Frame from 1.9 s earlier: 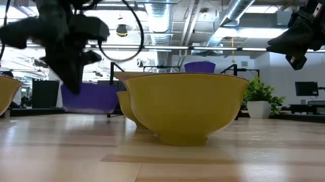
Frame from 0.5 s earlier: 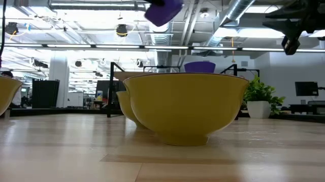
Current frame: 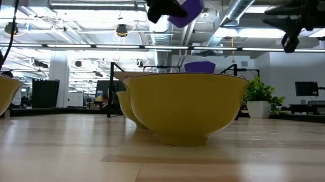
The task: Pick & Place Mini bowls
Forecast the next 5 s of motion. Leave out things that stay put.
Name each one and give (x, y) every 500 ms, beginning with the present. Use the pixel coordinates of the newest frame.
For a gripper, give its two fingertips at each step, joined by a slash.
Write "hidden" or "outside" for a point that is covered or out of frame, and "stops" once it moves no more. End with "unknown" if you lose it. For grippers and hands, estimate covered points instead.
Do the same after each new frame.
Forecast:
purple mini bowl: (186, 12) (188, 17) (189, 18) (189, 17) (187, 19) (187, 24) (188, 28) (189, 31) (189, 33) (190, 33) (192, 35)
robot's left gripper: (186, 12)/(186, 12) (185, 24)/(185, 24) (184, 25)/(184, 25) (183, 25)/(183, 25) (181, 28)/(181, 28) (181, 32)/(181, 32) (181, 35)/(181, 35) (182, 35)/(182, 35) (183, 34)/(182, 35) (184, 31)/(182, 35) (184, 28)/(181, 38)
robot's right gripper: (265, 15)/(262, 21) outside/(253, 0) outside outside outside/(206, 3) (196, 7)/(202, 12) (197, 18)/(202, 21) (198, 22)/(201, 23) (198, 26)/(198, 26) (199, 28)/(199, 28) (201, 29)/(201, 29)

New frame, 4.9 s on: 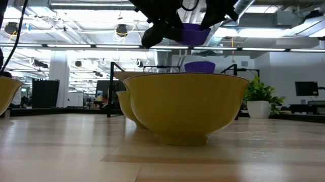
purple mini bowl: (192, 34) (194, 37) (197, 39) (206, 38) (208, 41) (201, 49) (200, 53) (199, 57) (199, 58) (199, 59) (199, 61)
robot's left gripper: (184, 29)/(182, 37) (182, 24)/(177, 39) outside/(163, 12) outside (115, 3)/outside (106, 19)/(111, 12) (106, 28)/(111, 22) (107, 37)/(112, 31) stops
robot's right gripper: (201, 29)/(201, 29) (203, 32)/(203, 32) (206, 35)/(206, 35) (214, 35)/(214, 35) (214, 39)/(214, 39) (207, 48)/(207, 48) (205, 53)/(205, 53) (205, 54)/(205, 54) (204, 55)/(204, 56) (203, 58)/(203, 58) (205, 60)/(205, 60)

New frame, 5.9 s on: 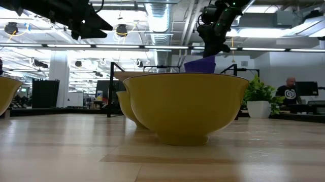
robot's left gripper: (109, 36)/(112, 29) (109, 36)/(112, 29) (109, 36)/(112, 29) (109, 36)/(112, 29) (109, 36)/(113, 29) (109, 36)/(113, 30) (109, 36)/(113, 29) (110, 33)/(114, 24) (116, 38)/(118, 29) (137, 37)/(139, 30) (142, 49)/(145, 42)
robot's right gripper: (204, 59)/(206, 60) (204, 52)/(206, 54) (206, 52)/(207, 52) (205, 59)/(205, 59) (205, 52)/(205, 52) (213, 30)/(213, 30) (230, 22)/(230, 22) (247, 25)/(247, 25) (254, 35)/(254, 35) (253, 39)/(253, 39) (256, 40)/(256, 40)

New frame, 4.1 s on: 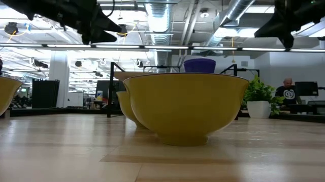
robot's left gripper: (119, 39)/(121, 30) (140, 40)/(142, 34) (139, 53)/(143, 46) (133, 60)/(140, 51) (131, 73)/(142, 62) (127, 95)/(142, 87) (128, 95)/(143, 87) (129, 94)/(144, 87) (131, 104)/(147, 98) (132, 108)/(145, 104) (135, 107)/(143, 104)
robot's right gripper: (253, 37)/(253, 37) (254, 40)/(254, 40) (257, 40)/(257, 40) (257, 42)/(257, 42) stops

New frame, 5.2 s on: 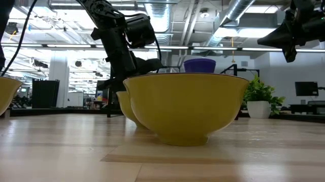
purple mini bowl: hidden hidden hidden (173, 44) (181, 33) (188, 24) (185, 28) (181, 31) stops
robot's left gripper: (136, 106)/(141, 105) (139, 105)/(139, 105) (144, 90)/(144, 90) (148, 61)/(148, 61) (163, 41)/(163, 41) (171, 27)/(171, 27) (170, 30)/(170, 30) (168, 29)/(168, 29) stops
robot's right gripper: (257, 43)/(257, 43) (257, 43)/(257, 43) (257, 43)/(257, 43) (256, 40)/(256, 40) (256, 27)/(256, 27) (243, 14)/(243, 14) (224, 16)/(224, 16) (205, 9)/(206, 11) (196, 6)/(200, 9) (191, 10)/(195, 10) (190, 12)/(195, 12)

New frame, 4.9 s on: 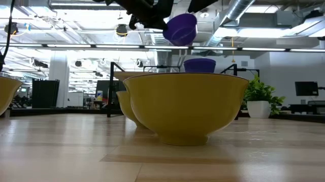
purple mini bowl: (180, 30) (182, 27) (184, 24) (187, 25) (189, 26) (194, 39) (199, 43) (201, 44) (199, 55) (199, 59) (200, 62)
robot's left gripper: (167, 28)/(167, 28) (169, 24)/(169, 24) (171, 21)/(171, 21) (172, 19)/(174, 18) (167, 13)/(176, 6) outside (152, 11)/(158, 1) (129, 10)/outside (120, 10)/outside stops
robot's right gripper: (190, 12)/(194, 12) (192, 15)/(196, 15) (192, 16)/(195, 16) (195, 17)/(195, 17) (197, 22)/(197, 22) (200, 37)/(200, 37) (204, 44)/(204, 44) (207, 46)/(207, 46) (204, 59)/(204, 59) (204, 61)/(204, 61) (203, 61)/(205, 62)

